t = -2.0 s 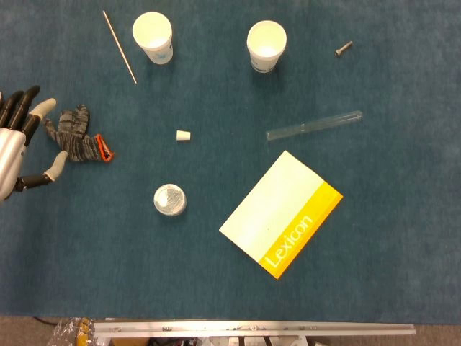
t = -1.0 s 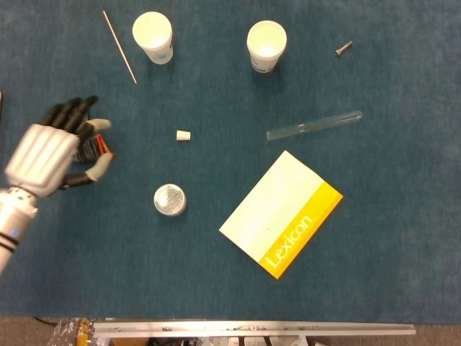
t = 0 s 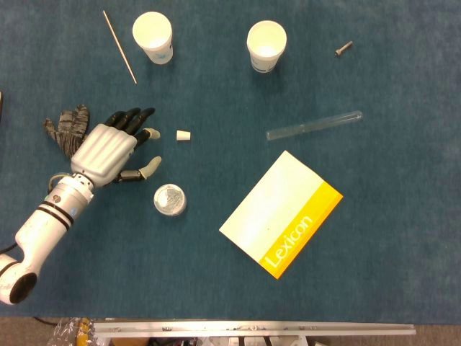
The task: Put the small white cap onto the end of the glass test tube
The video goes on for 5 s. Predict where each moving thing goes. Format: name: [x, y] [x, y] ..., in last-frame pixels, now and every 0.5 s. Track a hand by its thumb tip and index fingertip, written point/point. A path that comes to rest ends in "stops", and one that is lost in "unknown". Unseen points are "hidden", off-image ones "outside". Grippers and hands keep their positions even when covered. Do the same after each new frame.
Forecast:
small white cap: [183, 136] [183, 136] [185, 135] [189, 135] [193, 133] stops
left robot hand: [159, 158]/[158, 136] [170, 159]/[170, 138] [179, 157]/[177, 138] [184, 156]/[182, 137] [189, 155]/[187, 135] [187, 152]/[187, 130] [181, 157]/[184, 125] [189, 146]/[197, 123] [193, 142]/[200, 121] stops

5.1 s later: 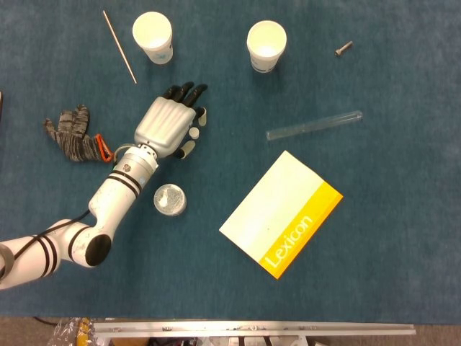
small white cap: [194, 133] [194, 133] [194, 133] [194, 133] [192, 130] [172, 119] [132, 121] [105, 129] [90, 133] [79, 136] [73, 136]
left robot hand: [194, 142]/[202, 125] [194, 141]/[202, 126] [194, 140]/[201, 127] [194, 139]/[200, 129] [193, 137]/[198, 126] [174, 126]/[177, 114] [133, 128]/[137, 115] [107, 137]/[110, 123] [92, 141]/[95, 128] [81, 143]/[84, 130] [75, 143]/[77, 130]
right robot hand: outside outside outside outside outside outside [454, 148]/[445, 120] [386, 149]/[374, 129] [359, 143]/[348, 127] [340, 139]/[329, 124] [325, 132]/[315, 118]

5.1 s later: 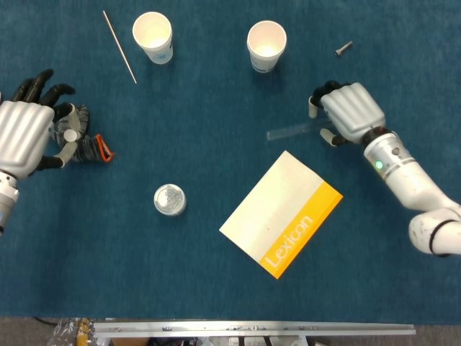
small white cap: [72, 136] [71, 136] [73, 138] [75, 139] [77, 140] [76, 132] [86, 114] [101, 106] [120, 106] [136, 109] [148, 112]
glass test tube: [314, 125] [314, 125] [317, 128] [316, 127] [316, 127] [313, 122] [299, 116] [268, 120] [234, 125] [212, 128] [202, 128]
left robot hand: [73, 143]/[76, 130] [73, 143]/[76, 130] [75, 146]/[77, 132] [77, 147]/[79, 133] [79, 147]/[81, 134] [78, 140]/[80, 127] [88, 123]/[91, 108] [103, 115]/[106, 100] [121, 114]/[125, 99] [137, 117]/[141, 101] [149, 119]/[152, 104]
right robot hand: [322, 130]/[313, 117] [310, 132]/[300, 118] [313, 133]/[305, 123] [314, 132]/[307, 123] [312, 133]/[306, 124] [308, 129]/[303, 119] [293, 122]/[290, 110] [265, 125]/[262, 112] [233, 131]/[230, 117] [211, 134]/[209, 121] [202, 135]/[199, 121]

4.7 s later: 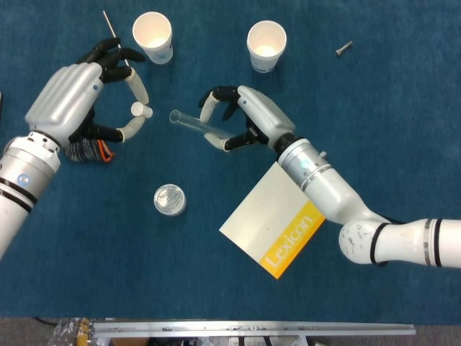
small white cap: [141, 110] [152, 112] [158, 113] [160, 114] [161, 115] [156, 115] [171, 116] [191, 126] [187, 144] [182, 162] [182, 168]
glass test tube: [206, 128] [199, 128] [195, 127] [195, 127] [193, 129] [192, 128] [213, 123] [239, 124] [236, 136] [230, 148] [230, 152]
left robot hand: [142, 118]/[145, 102] [153, 120]/[156, 104] [159, 120]/[161, 105] [161, 121]/[164, 106] [162, 122]/[165, 108] [159, 122]/[161, 110] [131, 115]/[137, 78] [89, 107]/[97, 51] [66, 106]/[73, 49] [63, 112]/[69, 53] [65, 116]/[70, 59]
right robot hand: [206, 135]/[203, 121] [200, 135]/[197, 122] [196, 135]/[194, 121] [195, 134]/[193, 121] [192, 134]/[189, 120] [192, 134]/[189, 121] [211, 130]/[208, 117] [236, 131]/[232, 118] [233, 143]/[228, 131] [227, 154]/[222, 144] [227, 158]/[222, 149]

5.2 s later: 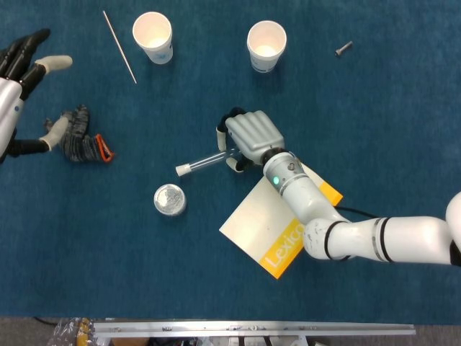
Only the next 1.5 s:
left robot hand: [66, 118]/[71, 61] [69, 119]/[75, 61] [33, 117]/[36, 58] [9, 129]/[1, 74]
right robot hand: [228, 159]/[223, 150] [228, 154]/[212, 125] [279, 115]/[262, 76] [396, 129]/[387, 84]

